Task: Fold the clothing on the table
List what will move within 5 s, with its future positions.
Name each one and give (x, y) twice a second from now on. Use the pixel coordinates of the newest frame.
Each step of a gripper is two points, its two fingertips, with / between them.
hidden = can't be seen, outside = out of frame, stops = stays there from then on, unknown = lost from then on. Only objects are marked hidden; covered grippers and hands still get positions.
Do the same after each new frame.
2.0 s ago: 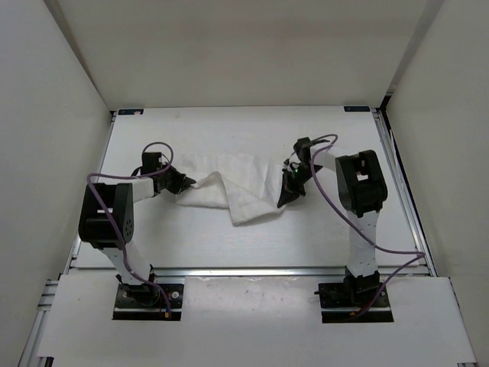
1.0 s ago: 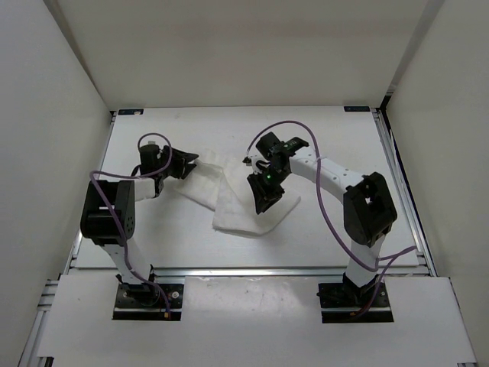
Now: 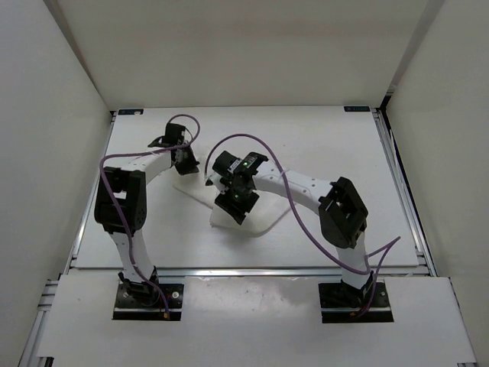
robot's left gripper: (198, 170)/(198, 170) (196, 180)/(196, 180) (194, 181)/(194, 181) (193, 181)/(193, 181) (191, 183)/(191, 183) (197, 191)/(197, 191) (199, 208)/(199, 208) (185, 172)/(192, 168) (184, 186)/(191, 183) (188, 179)/(194, 176) (190, 177)/(196, 174)
robot's right gripper: (239, 222)/(247, 212) (227, 224)/(234, 206) (225, 228)/(230, 212) (228, 216)/(228, 216) (262, 193)/(265, 193) (252, 182)/(256, 181) (271, 202)/(274, 203) (276, 170)/(284, 172) (271, 178)/(279, 179) (270, 181)/(278, 182) (271, 183)/(278, 184)

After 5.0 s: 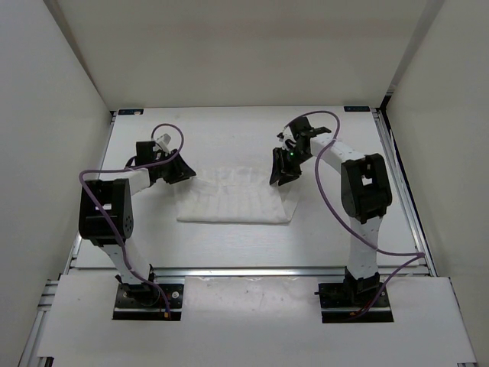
white pleated skirt: (238, 196) (238, 196) (238, 198) (238, 200) (238, 200) (239, 201) (241, 203) (245, 207) (247, 199) (247, 189) (248, 189)
robot's left gripper: (190, 176)/(195, 173) (193, 182)/(198, 179) (193, 183)/(197, 180) (188, 183)/(193, 179) (192, 183)/(199, 183) (194, 191)/(199, 191) (198, 185)/(198, 185) (200, 197)/(200, 197) (195, 180)/(195, 180) (193, 171)/(193, 171) (191, 170)/(191, 170)
robot's right gripper: (270, 183)/(278, 184) (269, 182)/(276, 184) (271, 186)/(271, 186) (272, 187)/(272, 187) (272, 186)/(272, 186) (272, 187)/(272, 187) (274, 189)/(274, 189) (280, 192)/(280, 192) (285, 186)/(285, 186) (287, 177)/(287, 177) (294, 179)/(294, 179)

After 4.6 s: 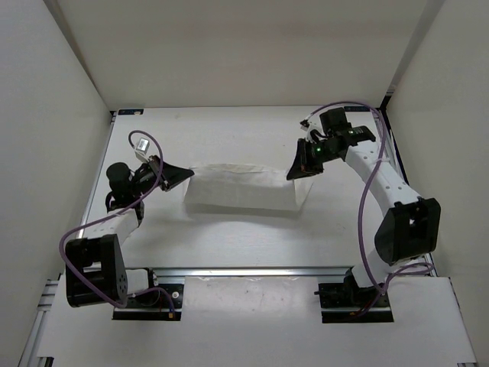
white pleated skirt: (248, 188) (248, 189) (249, 190) (248, 182) (247, 174) (249, 177) (250, 179) stops
robot's left gripper: (193, 172)/(193, 172) (191, 168)/(191, 168) (194, 166)/(194, 166) (203, 162)/(203, 162) (190, 148)/(190, 148) (201, 143)/(201, 143) (211, 165)/(211, 165) (190, 160)/(199, 147) (187, 173)/(197, 163) (183, 181)/(196, 176) (187, 189)/(199, 183)
robot's right gripper: (288, 178)/(288, 178) (294, 177)/(294, 177) (286, 171)/(286, 171) (291, 171)/(291, 171) (287, 166)/(287, 166) (296, 162)/(296, 162) (294, 172)/(294, 172) (300, 161)/(309, 163) (308, 194)/(327, 201) (296, 192)/(313, 203) (291, 187)/(306, 198)

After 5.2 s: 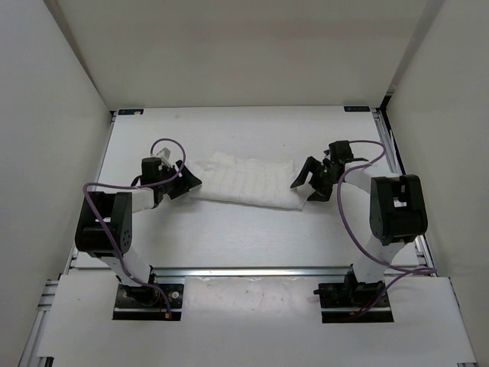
white pleated skirt: (251, 182) (256, 181) (241, 180) (246, 180) (251, 180) (251, 182) (256, 183) (266, 182) (271, 182) (275, 182) (276, 182)
robot's left gripper: (189, 189)/(201, 182) (206, 182)/(206, 182) (190, 174)/(190, 174) (210, 173)/(210, 173) (208, 169)/(208, 169) (209, 175)/(209, 175) (209, 182)/(209, 182) (245, 175)/(245, 175) (266, 176)/(266, 176) stops
robot's right gripper: (293, 187)/(308, 198) (296, 187)/(311, 198) (303, 177)/(316, 185) (288, 177)/(288, 177) (275, 182)/(275, 182) (256, 166)/(256, 166) (246, 181)/(246, 181) (246, 181)/(246, 181) (247, 181)/(247, 181) (261, 174)/(261, 174) (297, 166)/(297, 166)

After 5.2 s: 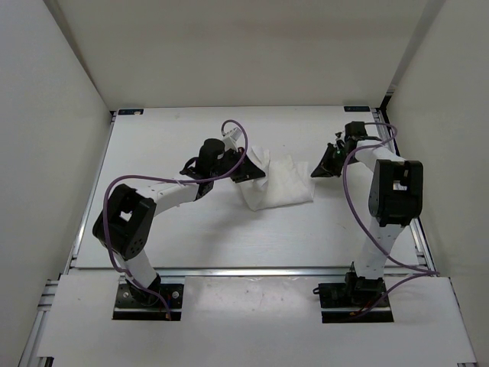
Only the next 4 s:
white pleated skirt: (276, 182) (273, 184) (269, 187) stops
robot's left gripper: (265, 174)/(265, 174) (269, 172)/(269, 172) (281, 181)/(281, 181) (292, 177)/(296, 176) (272, 153)/(275, 152) (243, 183)/(245, 182) (228, 191)/(229, 190) (199, 195)/(209, 192) (184, 215)/(203, 210)
robot's right gripper: (312, 176)/(312, 176) (299, 190)/(299, 190) (284, 191)/(284, 191) (282, 191)/(282, 191) (308, 186)/(308, 186) (289, 182)/(289, 182) (291, 199)/(291, 199) (316, 166)/(322, 174) (318, 186)/(324, 196)

